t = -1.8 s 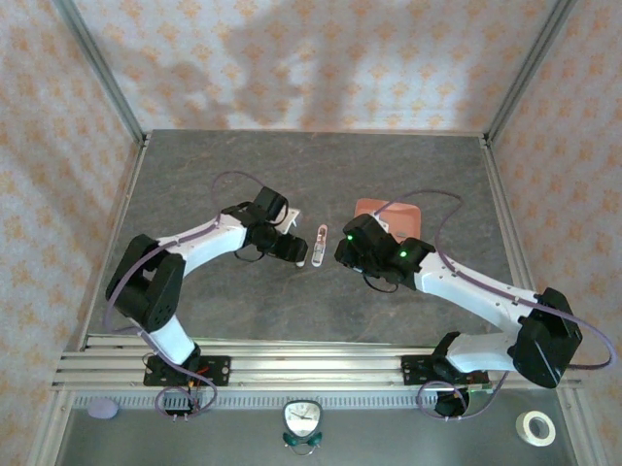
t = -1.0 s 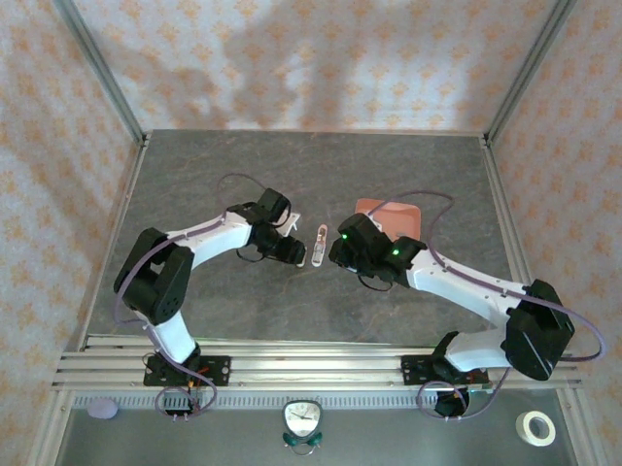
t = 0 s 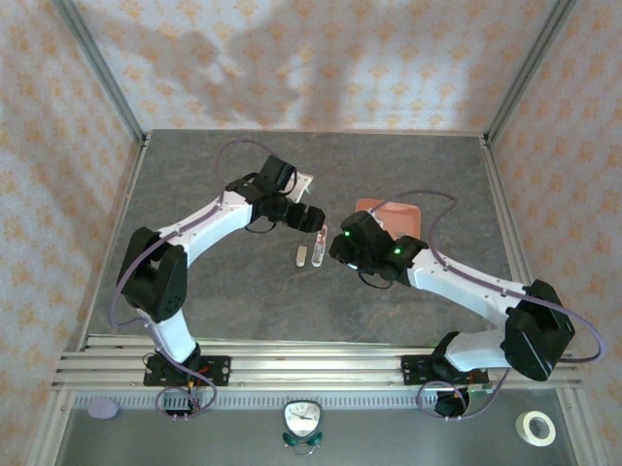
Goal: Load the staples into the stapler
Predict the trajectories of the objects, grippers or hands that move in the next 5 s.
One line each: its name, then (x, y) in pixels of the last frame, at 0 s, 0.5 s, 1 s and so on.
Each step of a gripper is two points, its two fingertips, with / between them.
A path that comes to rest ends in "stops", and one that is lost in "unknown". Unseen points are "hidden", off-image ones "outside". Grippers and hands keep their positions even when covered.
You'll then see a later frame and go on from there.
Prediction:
robot's left gripper: (299, 216)/(321, 223) (313, 209)/(334, 217) (324, 217)/(340, 224) (332, 223)/(343, 230) (329, 236)/(336, 242) (315, 245)/(324, 253) (297, 247)/(308, 250) (297, 250)/(306, 252) stops
robot's right gripper: (336, 248)/(348, 254) (343, 252)/(355, 259) (343, 252)/(354, 259) (343, 253)/(355, 260) (343, 253)/(355, 260) (342, 252)/(354, 258) (341, 230)/(353, 238) (333, 231)/(345, 236) (328, 236)/(339, 240) (319, 238)/(330, 240) (313, 238)/(326, 240)

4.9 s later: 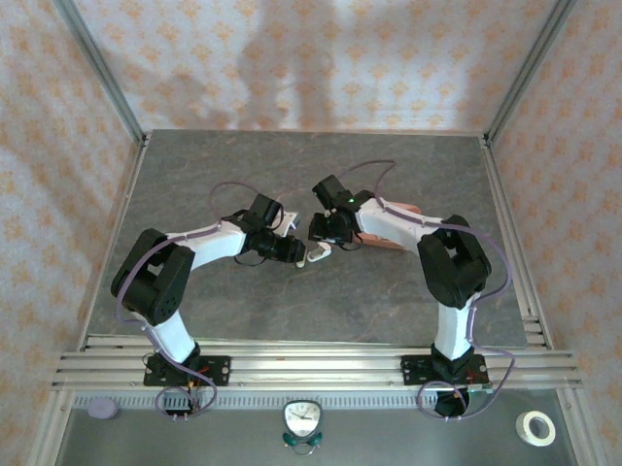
pink tray of staples: (387, 224) (387, 224) (387, 224) (387, 224) (386, 224) (386, 224) (376, 220) (354, 213) (341, 209) stops
robot's left gripper: (295, 254)/(304, 255) (292, 253)/(301, 254) (289, 247)/(299, 248) (288, 247)/(297, 249) (285, 248)/(297, 250) (245, 213)/(273, 214) (225, 224)/(253, 217) (216, 223)/(245, 214) (173, 222)/(207, 211) (180, 230)/(214, 223) (183, 217)/(217, 213)
robot's right gripper: (314, 238)/(326, 240) (312, 247)/(327, 248) (318, 246)/(330, 247) (320, 253)/(324, 253) (321, 253)/(326, 253) (367, 217)/(385, 223) (410, 222)/(428, 236) (363, 212)/(381, 223) (402, 192)/(433, 205) (420, 199)/(453, 206) (422, 211)/(456, 219)

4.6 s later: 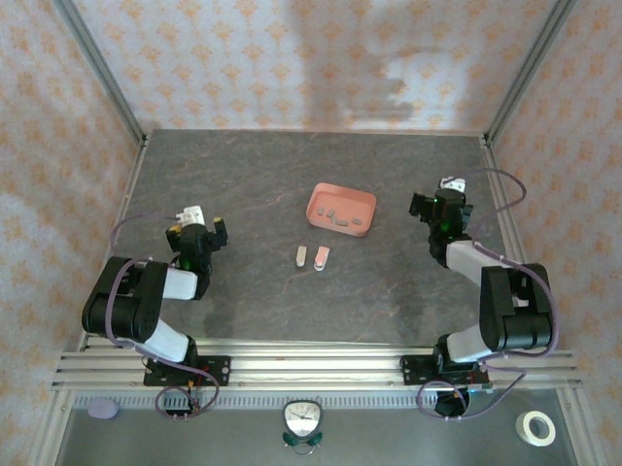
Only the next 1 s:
robot's right gripper: (422, 196)/(456, 204) (420, 217)/(453, 225) (416, 214)/(448, 221)

